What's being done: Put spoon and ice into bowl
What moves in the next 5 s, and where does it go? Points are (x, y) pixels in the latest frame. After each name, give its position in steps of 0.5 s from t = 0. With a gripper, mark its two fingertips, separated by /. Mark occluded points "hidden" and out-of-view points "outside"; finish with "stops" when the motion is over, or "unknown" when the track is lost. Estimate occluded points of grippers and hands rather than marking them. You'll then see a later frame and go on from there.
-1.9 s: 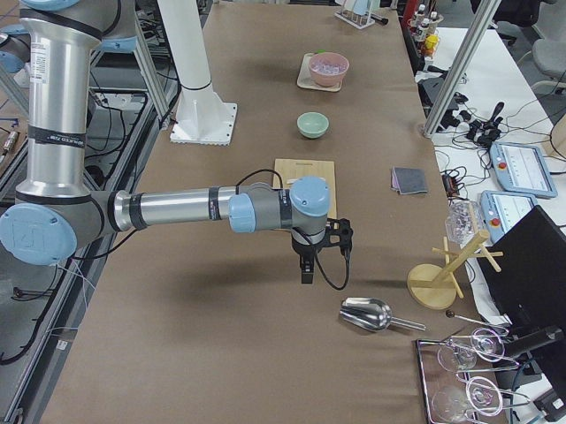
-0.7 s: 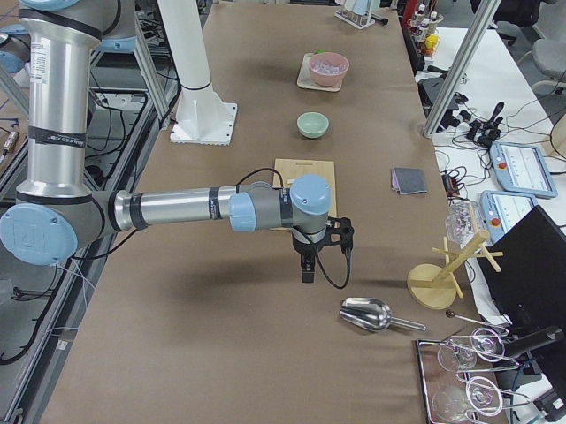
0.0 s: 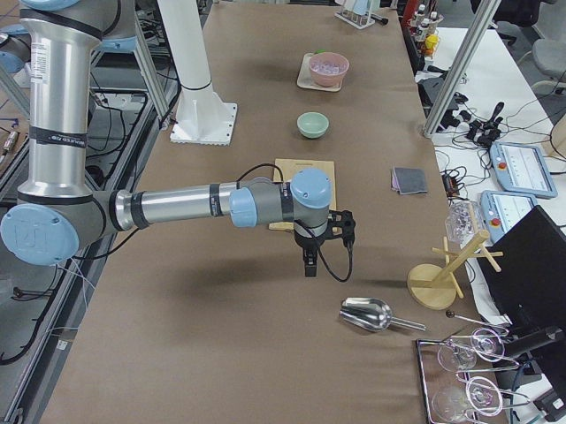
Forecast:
robot's left gripper: outside outside outside outside outside (333, 7)/(327, 13) (334, 35)/(327, 40) (336, 47)/(330, 54) (334, 57)/(329, 63) (336, 61)/(332, 66) (337, 64)/(333, 69)
robot's right gripper: (309, 243)/(310, 272) (307, 242)/(308, 271) (308, 241)/(309, 270) (308, 239)/(310, 268) (308, 236)/(310, 265) (313, 226)/(316, 255) (315, 220)/(318, 249) (320, 211)/(323, 240) (324, 201)/(329, 228) (324, 195)/(328, 222) (324, 190)/(328, 216)

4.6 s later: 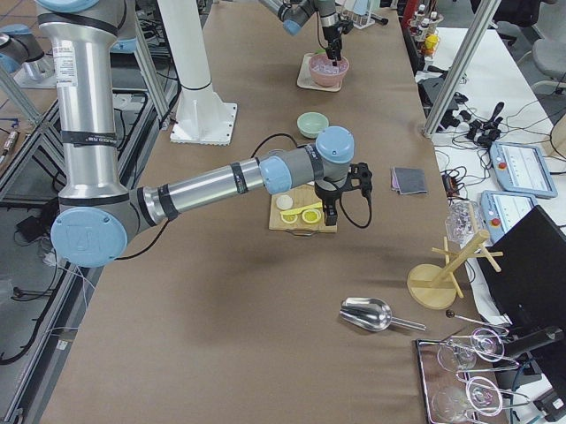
robot's left gripper: (336, 62)/(332, 67) (337, 64)/(333, 69) (333, 68)/(329, 73) (331, 69)/(328, 74) (330, 71)/(329, 73) (334, 64)/(332, 66) (336, 59)/(334, 61) (338, 62)/(338, 63) (331, 76)/(331, 77) (328, 82)/(327, 83) (327, 83)/(327, 84)
robot's right gripper: (324, 195)/(328, 221) (324, 189)/(329, 215) (326, 187)/(330, 212) (326, 186)/(331, 211) (327, 184)/(331, 209) (328, 177)/(331, 201) (324, 169)/(325, 192) (314, 165)/(312, 185) (306, 169)/(305, 187) (302, 176)/(302, 189) (302, 179)/(303, 187)

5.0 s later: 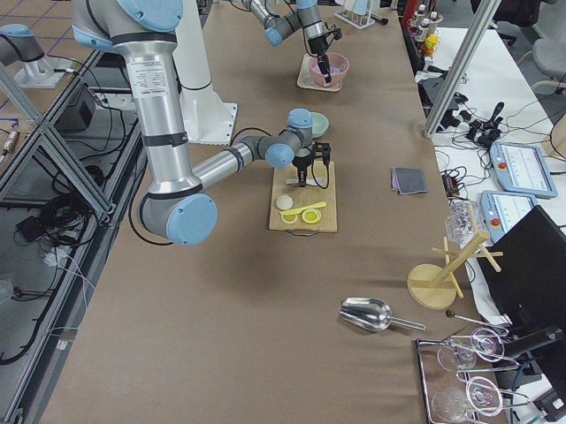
white spoon: (303, 182) (306, 179) (309, 167) (312, 155) (314, 143) (308, 134) (305, 124) (304, 115) (306, 119) stops
clear ice cube: (328, 80) (328, 80) hidden hidden hidden (311, 131) (311, 131) (311, 131) (311, 131) (311, 131) hidden
robot's left gripper: (327, 83)/(327, 84) (327, 83)/(326, 84) (315, 99)/(314, 101) (316, 116)/(316, 117) (317, 115)/(316, 119) (322, 89)/(318, 95) (340, 46)/(335, 52) (349, 11)/(343, 18) (349, 5)/(343, 12) stops
robot's right gripper: (303, 180)/(303, 187) (305, 179)/(305, 182) (313, 159)/(313, 163) (316, 149)/(316, 152) (313, 145)/(313, 148) (309, 136)/(309, 139) (302, 121)/(301, 124) (304, 116)/(303, 119) (305, 116)/(305, 119) (307, 105)/(306, 118) (312, 124)/(316, 141)

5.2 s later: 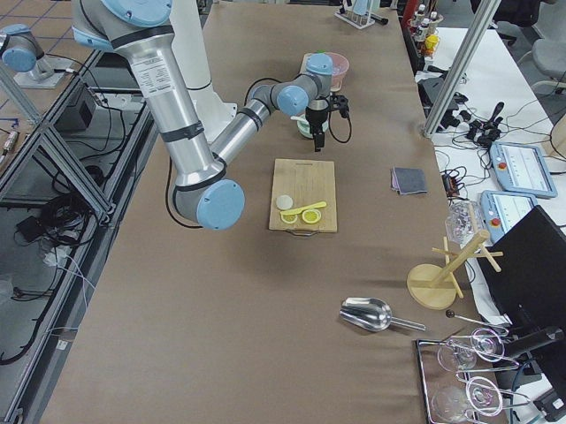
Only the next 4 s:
robot's left gripper: (346, 8)/(340, 15) (341, 11)/(336, 18) (332, 1)/(328, 9) outside/(320, 2) outside/(316, 2) outside stops
robot's right gripper: (312, 135)/(317, 152) (321, 163)/(325, 181) (331, 197)/(337, 218) (321, 250)/(330, 278) (314, 265)/(321, 294) (312, 267)/(317, 298) (307, 269)/(310, 300) (307, 267)/(311, 298) (309, 265)/(313, 296)

